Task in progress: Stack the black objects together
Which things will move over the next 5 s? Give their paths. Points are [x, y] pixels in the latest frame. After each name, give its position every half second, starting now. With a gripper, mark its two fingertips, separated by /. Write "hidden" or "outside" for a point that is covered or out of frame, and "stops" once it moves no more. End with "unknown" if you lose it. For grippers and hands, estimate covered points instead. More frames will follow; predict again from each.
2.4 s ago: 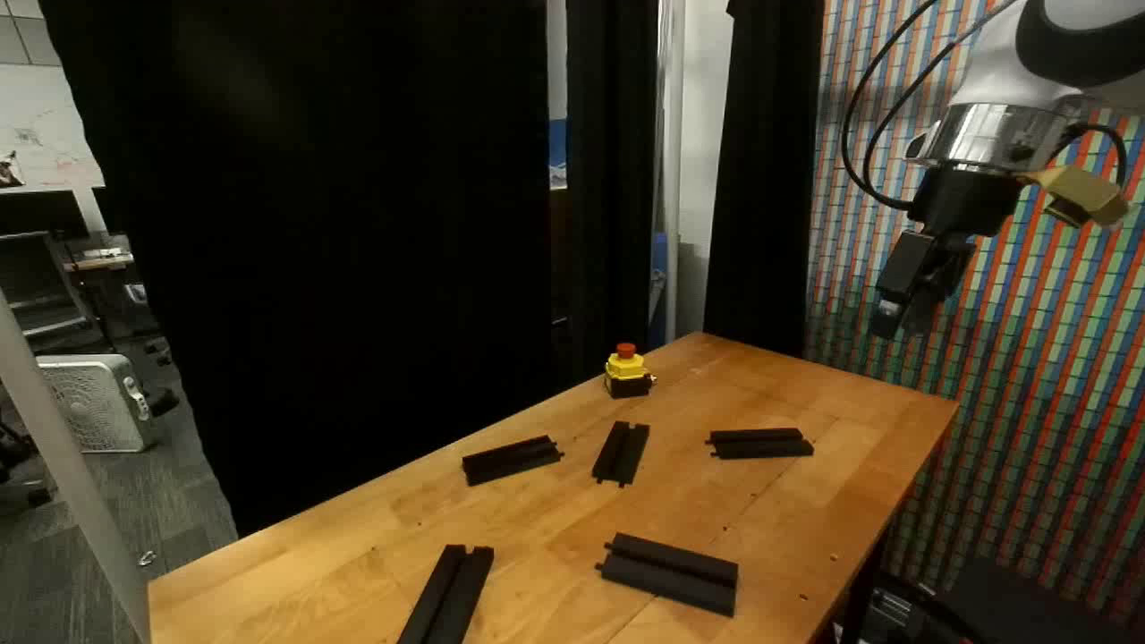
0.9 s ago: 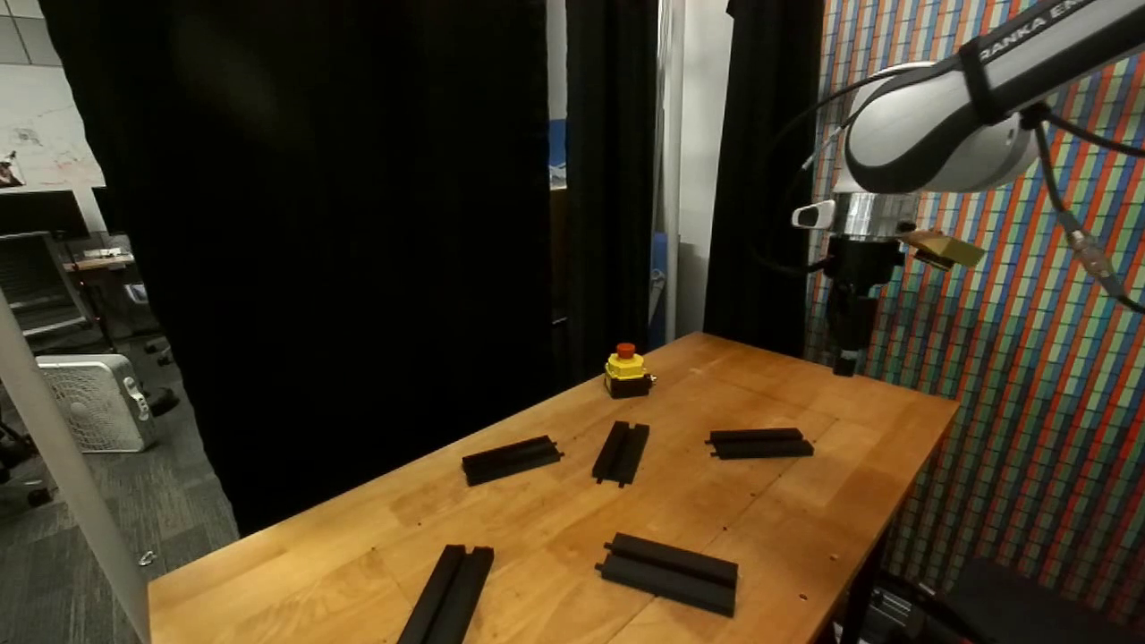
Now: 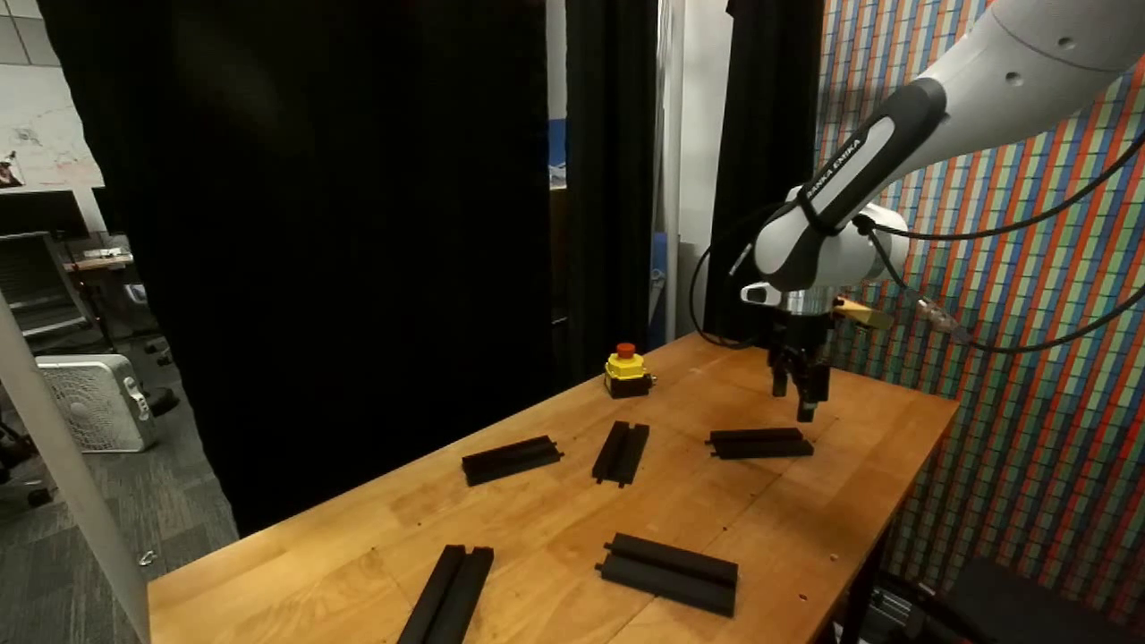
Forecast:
black track piece: [760, 444] [760, 444] [760, 444] [756, 442] [744, 442] [728, 447] [713, 452] stops
gripper: [781, 397]/[806, 421] [757, 424]/[780, 451] [750, 426]/[771, 454] [748, 433]/[765, 457] [736, 435]/[752, 455] [716, 440]/[738, 460] [699, 446]/[728, 465] [689, 451]/[722, 469] [665, 461]/[711, 482] [649, 463]/[697, 480] [635, 443]/[683, 460]

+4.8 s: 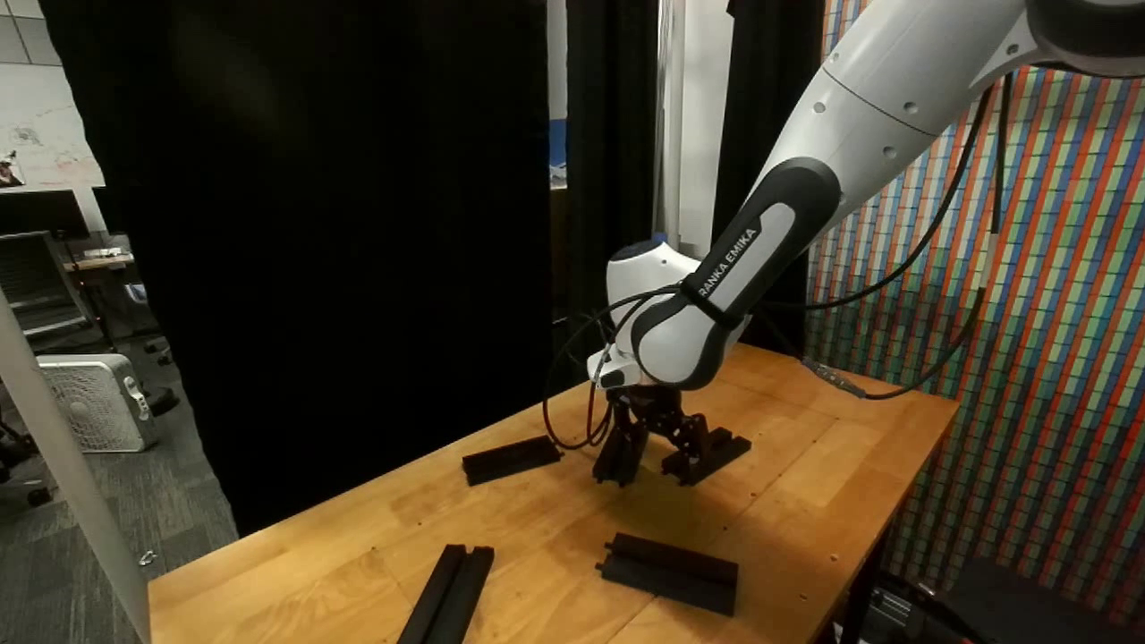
black track piece: [621, 453] [621, 453] [621, 453] [621, 453] [621, 453] [621, 453] [622, 452] [625, 449] [635, 438] [662, 438] [686, 442]
gripper: [640, 453]/[689, 470] [623, 429]/[671, 446] [604, 432]/[651, 444] [598, 442]/[645, 451] [604, 443]/[652, 451] [607, 448]/[656, 454] [608, 448]/[644, 452] [614, 446]/[648, 451] [625, 432]/[658, 440] [656, 428]/[688, 440] [681, 436]/[713, 450]

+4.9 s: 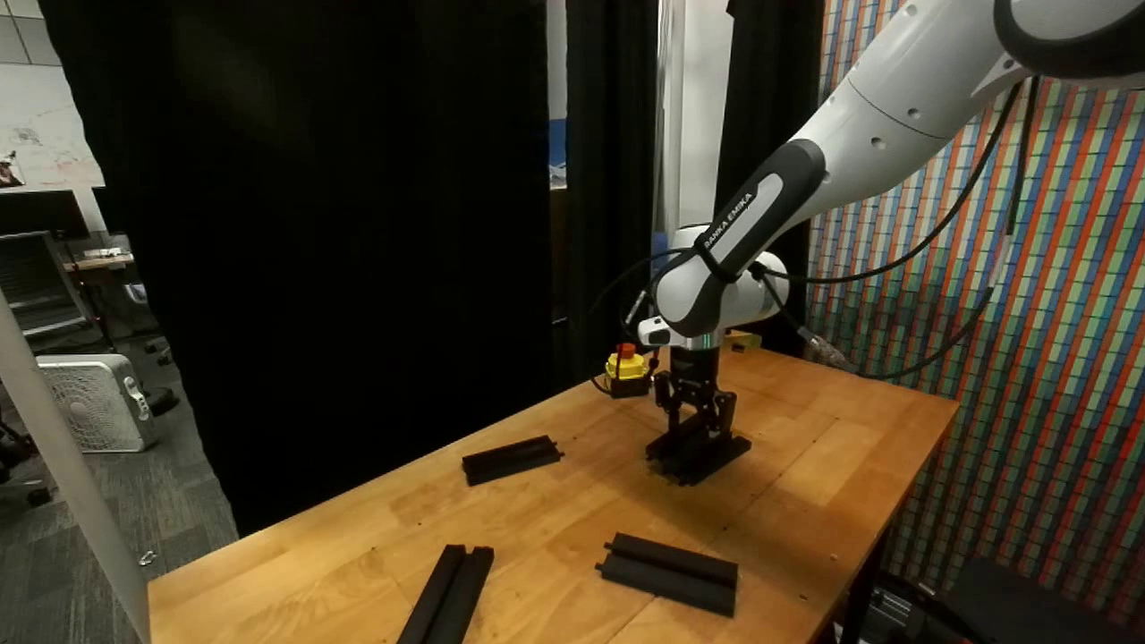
gripper: [676, 434]/[708, 447] [687, 441]/[719, 456] [690, 441]/[722, 457] [693, 440]/[723, 457] [694, 439]/[724, 456] [695, 439]/[725, 456] [691, 432]/[731, 455] [682, 421]/[722, 444] [633, 411]/[672, 434] [578, 408]/[608, 431] [546, 421]/[570, 443]

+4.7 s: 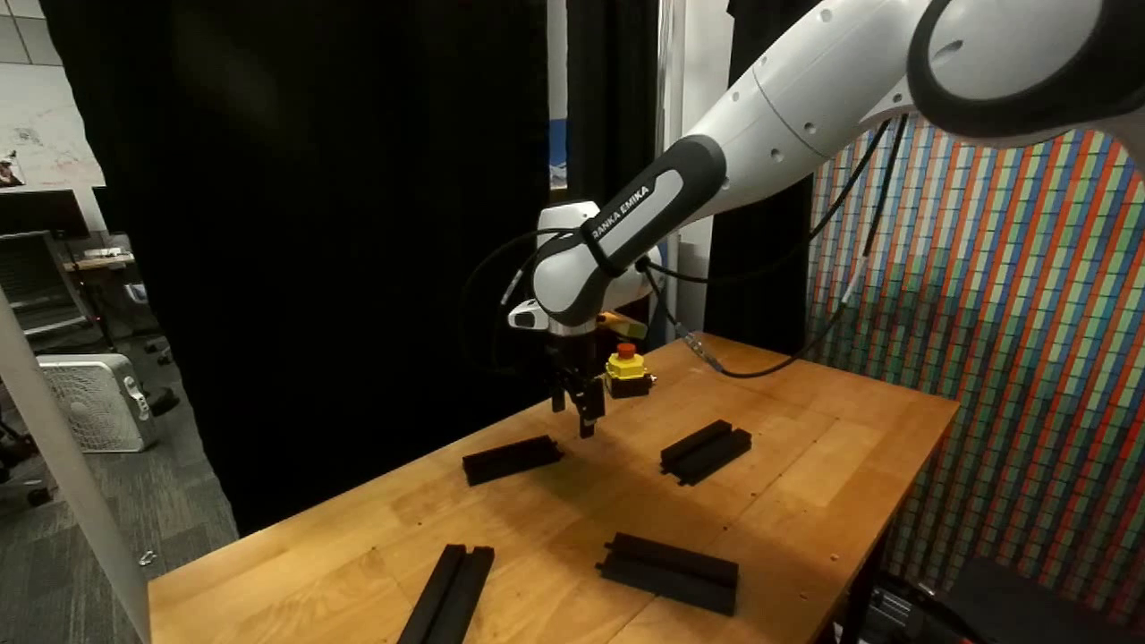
black track piece: [512, 460] [512, 460] [512, 460] [512, 460] [511, 457] [513, 453] [528, 446] [581, 429] [634, 423] [672, 423] [684, 425]
gripper: [561, 412]/[588, 435] [536, 429]/[557, 451] [521, 436]/[536, 458] [514, 444]/[524, 468] [507, 443]/[516, 470] [505, 443]/[510, 465] [521, 440]/[523, 461] [575, 423]/[584, 443] [630, 417]/[649, 435] [661, 415]/[685, 433] [674, 417]/[701, 434]

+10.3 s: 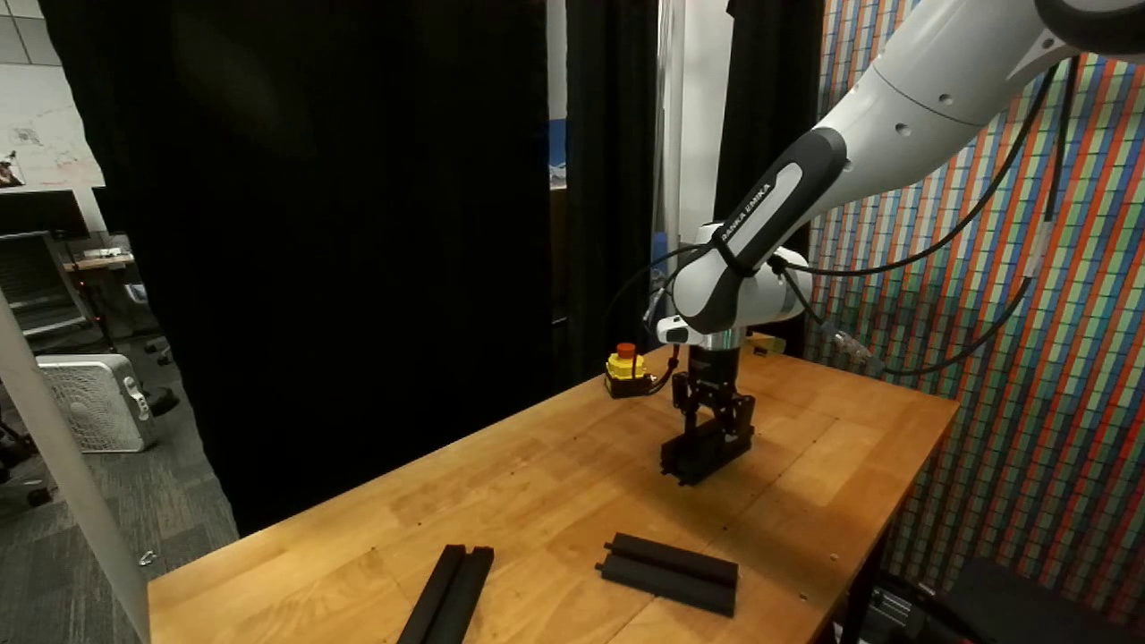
gripper: [693, 436]/[724, 452] [693, 436]/[724, 451] [689, 432]/[731, 451] [686, 430]/[729, 449] [668, 430]/[709, 452] [650, 456]/[675, 488] [643, 521]/[640, 565] [646, 553]/[621, 603] [661, 553]/[640, 613] [662, 545]/[644, 606] [670, 531]/[654, 588]

